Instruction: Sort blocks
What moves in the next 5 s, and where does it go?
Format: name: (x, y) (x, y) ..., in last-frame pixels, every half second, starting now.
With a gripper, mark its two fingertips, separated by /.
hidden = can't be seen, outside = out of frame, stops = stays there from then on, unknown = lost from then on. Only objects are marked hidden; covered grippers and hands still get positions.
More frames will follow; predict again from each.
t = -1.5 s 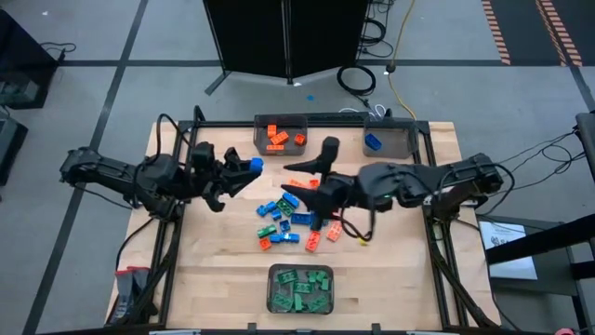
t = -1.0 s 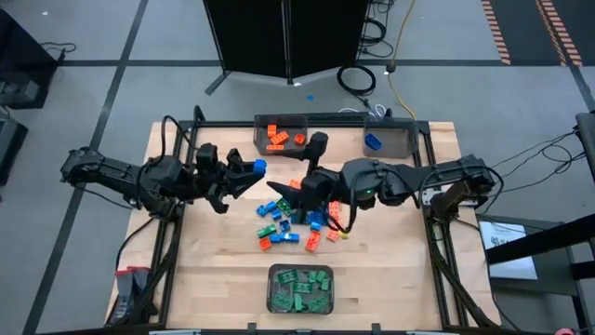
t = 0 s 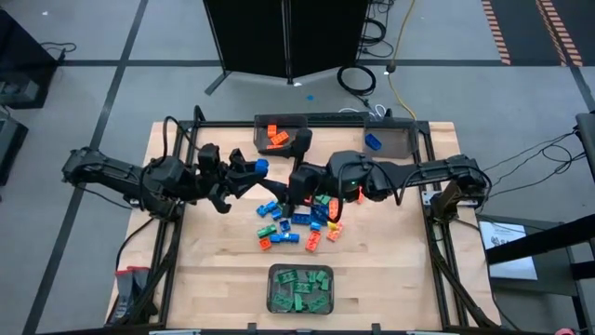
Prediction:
small blue block: (261, 166) hidden hidden hidden hidden (403, 149) (403, 149) (403, 149) (403, 149) (403, 149) hidden
small blue block: (271, 207) (271, 207) (271, 207) (271, 207) (271, 207) (271, 207) (271, 207) (271, 207) (271, 205) (271, 204) (277, 189)
robot's left gripper: (268, 167)/(266, 173) (270, 165)/(268, 171) (259, 143)/(258, 157) (241, 126)/(245, 138) (242, 130)/(250, 139) (252, 138)/(262, 148) (265, 185)/(272, 199) (263, 188)/(271, 202) (266, 194)/(274, 206) (269, 203)/(272, 208) (277, 196)/(280, 202)
robot's right gripper: (255, 175)/(260, 149) (257, 167)/(259, 157) (302, 119)/(307, 110) (364, 102)/(370, 97) (379, 133)/(385, 132) (371, 130)/(389, 128) (349, 104)/(363, 98) (348, 107)/(362, 100) (348, 108)/(362, 101) (349, 110)/(363, 103) (347, 115)/(360, 105)

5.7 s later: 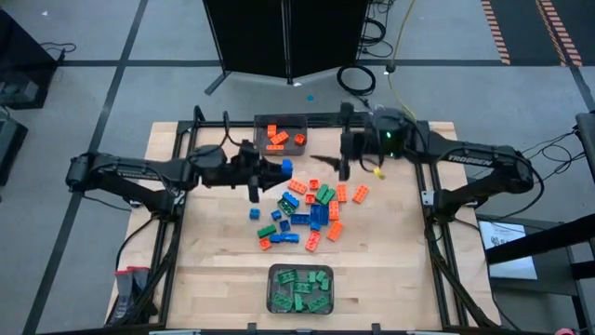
small blue block: (286, 167) (287, 165) (288, 163) (288, 163) (298, 149) (337, 99) hidden hidden hidden (399, 140) (399, 140)
robot's left gripper: (289, 169)/(290, 174) (291, 166)/(292, 171) (292, 167)/(292, 171) (292, 168)/(292, 172) (291, 164)/(291, 170) (276, 147)/(277, 155) (265, 140)/(268, 147) (264, 141)/(268, 148) (264, 142)/(268, 149) (257, 181)/(259, 194) (254, 200)/(256, 213)
robot's right gripper: (310, 155)/(311, 128) (296, 173)/(296, 146) (286, 174)/(287, 148) (282, 172)/(282, 156) (284, 155)/(285, 146) (351, 92)/(358, 86) (375, 128)/(381, 126) (378, 139)/(384, 138) (369, 139)/(384, 137) (357, 89)/(369, 81) (353, 106)/(364, 95)

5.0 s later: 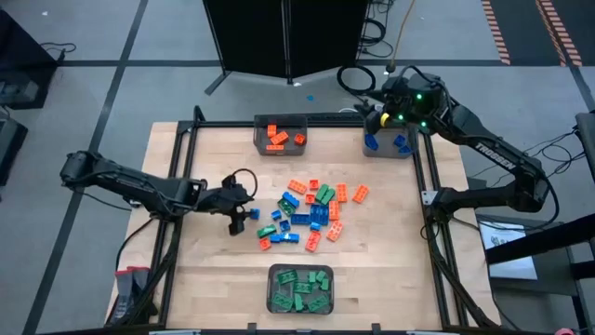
small blue block: (254, 214) (254, 214) (254, 214) (254, 213) (258, 207) (271, 178) (278, 154) (278, 144) (282, 140) (290, 141) (298, 143)
robot's left gripper: (254, 200)/(256, 213) (252, 199)/(255, 211) (253, 204)/(255, 216) (255, 208)/(256, 220) (258, 213)/(260, 220) (279, 182)/(281, 188) (283, 150)/(284, 155) (283, 145)/(282, 149) (288, 139)/(288, 144) (288, 137)/(288, 141) (303, 140)/(302, 146)
robot's right gripper: (353, 106)/(364, 95) (353, 106)/(364, 95) (351, 107)/(362, 97) (349, 108)/(360, 98) (348, 110)/(359, 100) (330, 137)/(333, 118) (301, 155)/(305, 132) (293, 161)/(299, 138) (293, 161)/(299, 137) (293, 160)/(299, 136) (294, 156)/(300, 132)

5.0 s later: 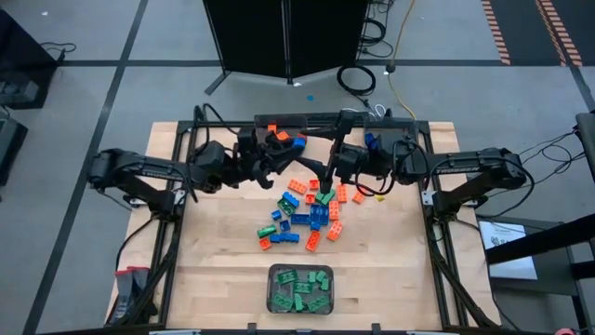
small blue block: (298, 143) (315, 124) (332, 105) (352, 86) hidden hidden (367, 138) hidden (367, 138) stops
robot's left gripper: (303, 140)/(302, 146) (310, 144)/(309, 149) (307, 133)/(306, 144) (259, 102)/(265, 114) (240, 123)/(248, 131) (242, 136)/(249, 141) (246, 141)/(252, 146) (253, 155)/(255, 163) (254, 162)/(257, 171) stops
robot's right gripper: (294, 156)/(300, 132) (295, 151)/(298, 138) (305, 129)/(310, 118) (356, 82)/(364, 76) (376, 122)/(382, 120) (374, 137)/(381, 137) (351, 121)/(366, 118) (316, 166)/(319, 147) (326, 195)/(323, 176) (326, 200)/(323, 181) (327, 188)/(330, 170)

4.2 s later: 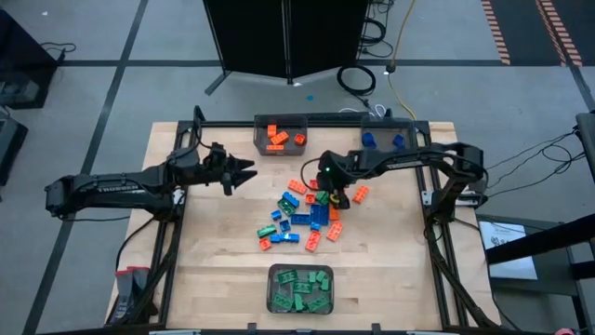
long green block: (328, 196) (326, 193) (325, 191) (324, 190) (324, 191) (324, 191) (318, 199) (302, 257) (299, 284) (299, 297) (299, 300)
robot's right gripper: (327, 200)/(324, 181) (327, 189)/(328, 170) (327, 194)/(327, 176) (326, 196)/(326, 178) (328, 195)/(328, 186) (331, 190)/(331, 186) (322, 204)/(322, 200) (306, 262)/(305, 257) (306, 288)/(304, 281) (305, 290)/(300, 280) (288, 236)/(287, 223)

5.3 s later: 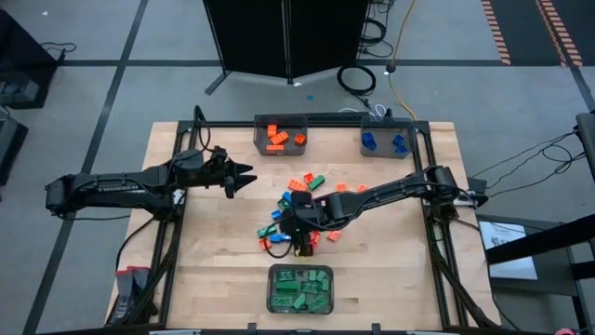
long blue block: (289, 238) (289, 238) (289, 238) hidden hidden hidden hidden (389, 142) hidden (389, 142) (389, 142)
robot's right gripper: (288, 235)/(288, 222) (286, 243)/(286, 232) (291, 238)/(292, 231) (290, 238)/(290, 233) (302, 191)/(302, 187) (366, 141)/(369, 138) (380, 138)/(385, 136) (361, 143)/(373, 135) (362, 191)/(359, 176) (362, 200)/(354, 187) (364, 204)/(355, 192)

